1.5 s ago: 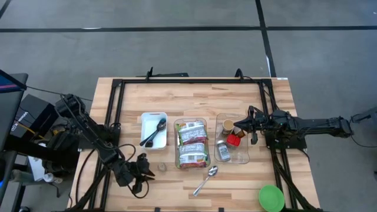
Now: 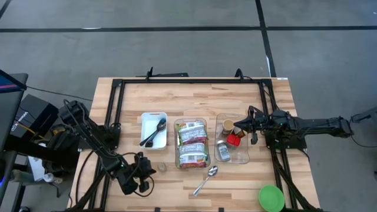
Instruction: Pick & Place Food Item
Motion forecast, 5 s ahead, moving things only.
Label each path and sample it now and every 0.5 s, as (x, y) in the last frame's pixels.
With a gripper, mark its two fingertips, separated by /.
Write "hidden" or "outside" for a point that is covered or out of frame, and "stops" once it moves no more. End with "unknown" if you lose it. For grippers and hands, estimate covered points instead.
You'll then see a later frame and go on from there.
robot's left gripper: (155, 172)/(155, 172) (155, 173)/(155, 174) (155, 166)/(156, 176) (159, 164)/(160, 176) (163, 162)/(165, 174) (164, 163)/(166, 175) (164, 164)/(165, 176) (164, 160)/(165, 172) (165, 157)/(167, 168) (164, 158)/(165, 169) (164, 160)/(165, 172)

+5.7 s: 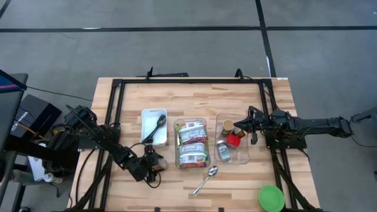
small clear spice shaker: (163, 165) (163, 165) (163, 165) (163, 165) (163, 165) (164, 165) (163, 163) (156, 154) (157, 148) (162, 142) (171, 136)
robot's left gripper: (163, 158)/(164, 169) (165, 159)/(165, 170) (165, 159)/(165, 171) (165, 161)/(165, 169) (165, 161)/(165, 169) (166, 162)/(166, 169) (167, 161)/(167, 169) (161, 153)/(159, 160) (162, 147)/(161, 153) (167, 142)/(166, 149) (175, 136)/(175, 143)

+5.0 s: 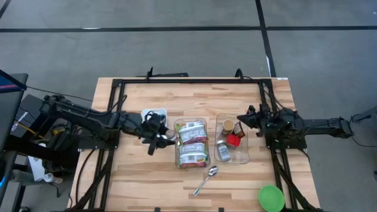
small clear spice shaker: (171, 135) (178, 127) (180, 127) (182, 125) (186, 126) (190, 128) stops
robot's left gripper: (176, 135)/(175, 142) (183, 127)/(182, 135) (184, 127)/(183, 133) (185, 124)/(184, 130) (192, 127)/(192, 133) stops
robot's right gripper: (237, 117)/(237, 117) (242, 100)/(242, 100) (248, 95)/(248, 95) (231, 98)/(231, 98) (206, 116)/(206, 116) (197, 126)/(197, 123) (191, 129)/(191, 122) (189, 130)/(190, 123) (189, 129)/(189, 123) (189, 130)/(189, 122) (186, 132)/(186, 124)

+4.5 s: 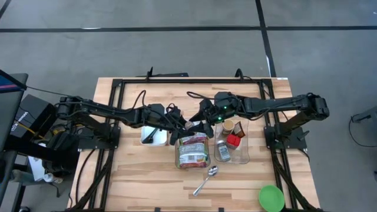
small clear spice shaker: (190, 127) (190, 127) (190, 128) (190, 128) (190, 128) (193, 127) (202, 126) (211, 130) (220, 133) (224, 140) (222, 146)
robot's right gripper: (189, 130)/(189, 122) (186, 132)/(186, 124) (186, 130)/(186, 125) (187, 131)/(187, 126) (187, 132)/(187, 127) (189, 129)/(189, 124) (200, 126)/(200, 121) (216, 130)/(218, 125) (224, 133)/(228, 128) (225, 136)/(230, 133) (225, 143)/(230, 141)

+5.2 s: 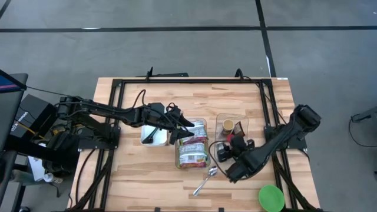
robot's left gripper: (194, 126)/(194, 134) (194, 126)/(194, 134) (194, 126)/(194, 134) (194, 126)/(194, 134) (194, 126)/(194, 134) (195, 126)/(194, 134) (194, 133)/(193, 137) (188, 151)/(187, 152) (187, 157)/(187, 157) (184, 154)/(184, 154) (172, 180)/(172, 180)
robot's right gripper: (224, 144)/(230, 142) (221, 144)/(227, 142) (220, 144)/(226, 143) (220, 145)/(228, 142) (221, 143)/(228, 141) (226, 134)/(228, 133) (230, 129)/(230, 129) (231, 128)/(231, 128) (230, 129)/(230, 129) (230, 130)/(230, 130) (231, 135)/(231, 135)

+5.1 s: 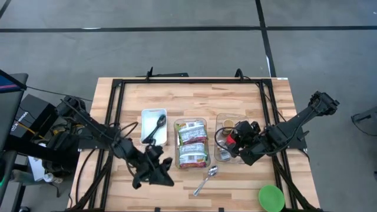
small clear spice shaker: (221, 145) (221, 145) (221, 145) (221, 145) (221, 145) (221, 145) (221, 143) (220, 141) (220, 139) stops
clear spice tray: (232, 138) (232, 138) (232, 138) (232, 138) (232, 138) (232, 138) (232, 136) (231, 134) (231, 132) stops
tan-lidded spice jar: (227, 127) (227, 127) (227, 127) (227, 127) (227, 127) (227, 127) (227, 125) (226, 123) (226, 121) stops
red-lidded spice jar: (233, 141) (233, 141) (233, 141) (233, 141) (233, 141) (233, 141) (233, 139) (232, 137) (232, 135) stops
brown spice tin: hidden hidden hidden (239, 130) (239, 130) (239, 130) (239, 127) (238, 125) (237, 123) stops
grey labelled spice bottle: (224, 151) (224, 151) (224, 151) (224, 151) (224, 151) (224, 151) (224, 150) (223, 147) (223, 145) stops
robot's left gripper: (173, 185)/(173, 185) (161, 193)/(161, 193) (156, 168)/(156, 168) (159, 160)/(159, 160) (160, 159)/(160, 159) (157, 166)/(157, 166) (164, 179)/(164, 179) (166, 179)/(166, 179) (177, 186)/(177, 186) (184, 174)/(184, 174) (188, 165)/(188, 165)
robot's right gripper: (230, 135)/(230, 135) (230, 136)/(230, 136) (228, 145)/(228, 145) (230, 170)/(230, 170) (228, 179)/(228, 179) (235, 171)/(235, 171) (236, 162)/(236, 162) (235, 155)/(235, 155) (236, 162)/(236, 162) (236, 166)/(236, 166) (232, 167)/(232, 167)

